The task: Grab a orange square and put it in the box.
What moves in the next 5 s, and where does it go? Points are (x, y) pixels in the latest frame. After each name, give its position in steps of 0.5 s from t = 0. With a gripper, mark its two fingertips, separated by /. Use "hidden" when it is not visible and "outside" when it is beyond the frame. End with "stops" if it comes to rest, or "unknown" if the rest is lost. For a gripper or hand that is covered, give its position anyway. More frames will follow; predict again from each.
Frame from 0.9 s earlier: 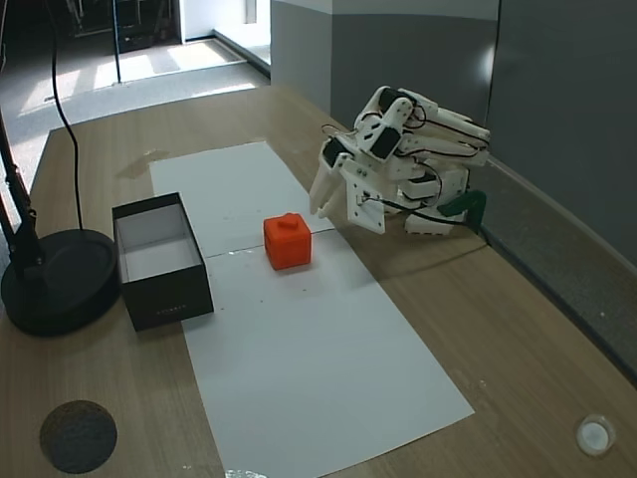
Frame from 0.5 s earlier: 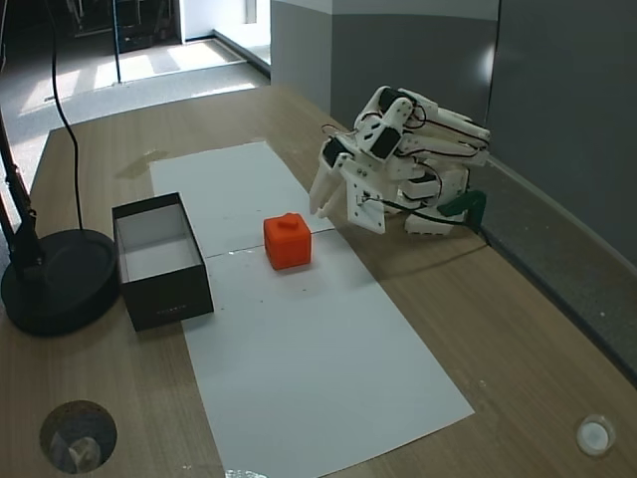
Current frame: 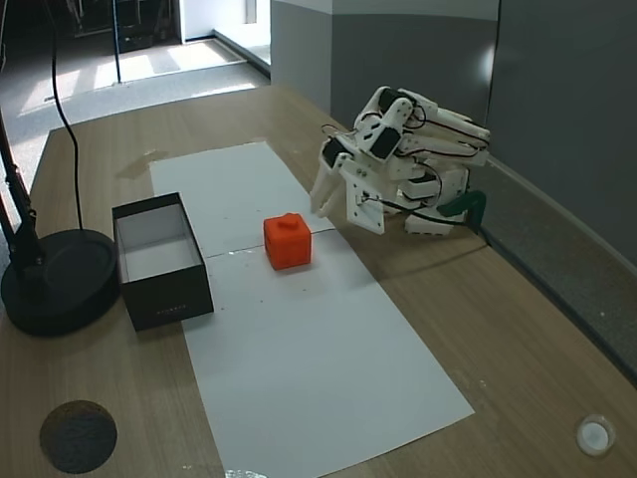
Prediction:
orange cube: (288, 241) (288, 241) (288, 241) (288, 241) (289, 241) (263, 202) (191, 108) (157, 202) (159, 234) stops
white robot gripper: (313, 211)/(321, 217) (274, 146)/(304, 180) (272, 190)/(318, 195) (264, 220)/(321, 210) (261, 234)/(313, 225) (242, 201)/(282, 199) (171, 93)/(207, 111) (134, 189)/(175, 196) (134, 174)/(191, 185) (295, 38)/(299, 46) (327, 86)/(329, 93)

